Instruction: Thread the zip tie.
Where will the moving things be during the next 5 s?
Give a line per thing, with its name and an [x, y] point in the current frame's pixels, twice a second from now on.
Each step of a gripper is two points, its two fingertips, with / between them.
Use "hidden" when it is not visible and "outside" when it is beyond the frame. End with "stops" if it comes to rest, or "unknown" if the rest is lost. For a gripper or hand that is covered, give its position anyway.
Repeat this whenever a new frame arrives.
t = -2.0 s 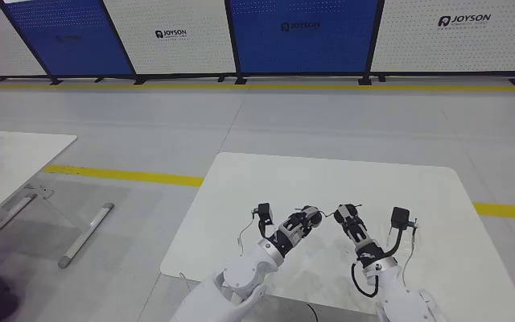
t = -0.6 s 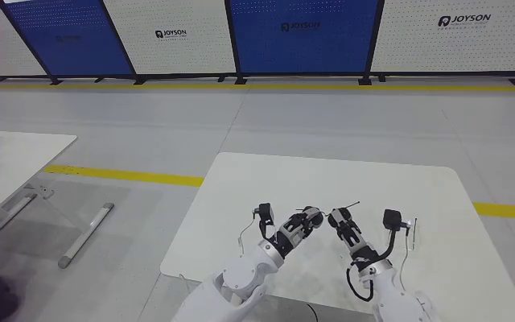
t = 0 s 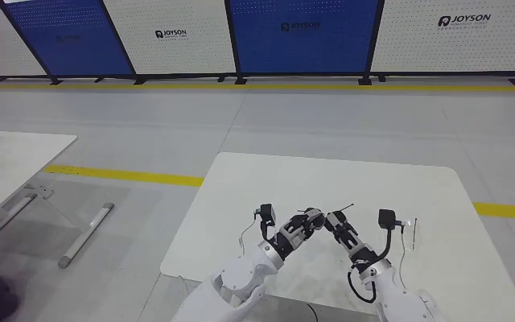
black zip tie: [337, 213] [341, 211] [341, 211] [339, 212] [347, 212] stops
robot's right gripper: [327, 214]/[327, 214] [332, 212]/[332, 212] [332, 213]/[332, 213] [328, 214]/[328, 214] [331, 211]/[333, 213] [333, 211]/[336, 214] [338, 210]/[340, 212] stops

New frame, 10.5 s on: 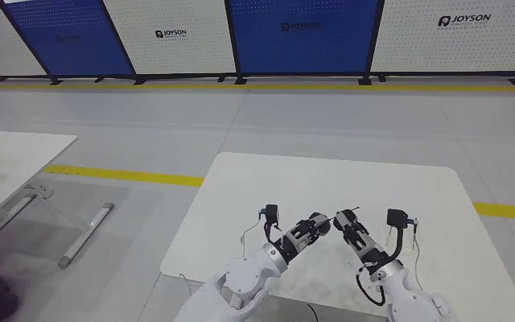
black zip tie: [343, 214] [341, 213] [344, 214] [341, 216] [339, 217] [340, 217] [345, 216] [346, 215] [345, 213] [341, 203] [340, 198]
robot's left gripper: [327, 214]/[327, 214] [324, 214]/[324, 214] [325, 215]/[325, 215] [327, 216]/[327, 216] [325, 217]/[325, 217] [324, 221]/[325, 210] [324, 219]/[325, 213] [325, 219]/[326, 215] [326, 217]/[326, 217] [320, 208]/[320, 207] [318, 204]/[318, 204]
robot's right gripper: [336, 213]/[336, 213] [335, 212]/[340, 214] [337, 214]/[337, 214] [332, 217]/[332, 217] [332, 217]/[332, 217] [334, 217]/[334, 217] [340, 215]/[341, 215] [342, 213]/[342, 213] [340, 214]/[341, 214] [339, 212]/[356, 218] [345, 213]/[369, 222]

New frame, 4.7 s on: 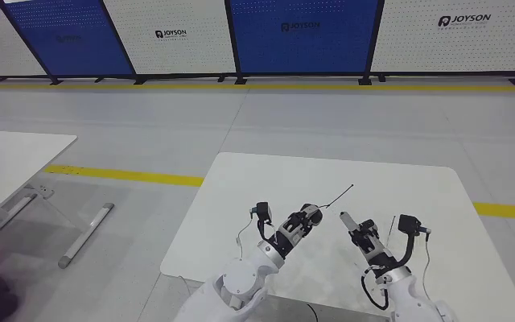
black zip tie: [311, 209] [314, 211] [316, 213] [318, 214] [319, 215] [320, 217] stops
black zip tie: [339, 197] [340, 198] [344, 201] [345, 203] [345, 205] [347, 208] [347, 210] [342, 212] [341, 212] [340, 213] [338, 215]
robot's left gripper: [318, 204]/[318, 204] [319, 205]/[319, 205] [322, 207]/[322, 207] [324, 208]/[324, 208] [324, 210]/[324, 210] [325, 212]/[325, 212] stops
robot's right gripper: [341, 214]/[360, 224] [338, 218]/[372, 220] [333, 220]/[366, 222] [330, 218]/[351, 218] [326, 218]/[345, 216] [326, 216]/[341, 215] [326, 217]/[335, 216] [331, 217]/[331, 217] [328, 220]/[329, 219] [326, 220]/[334, 219] [327, 218]/[337, 217]

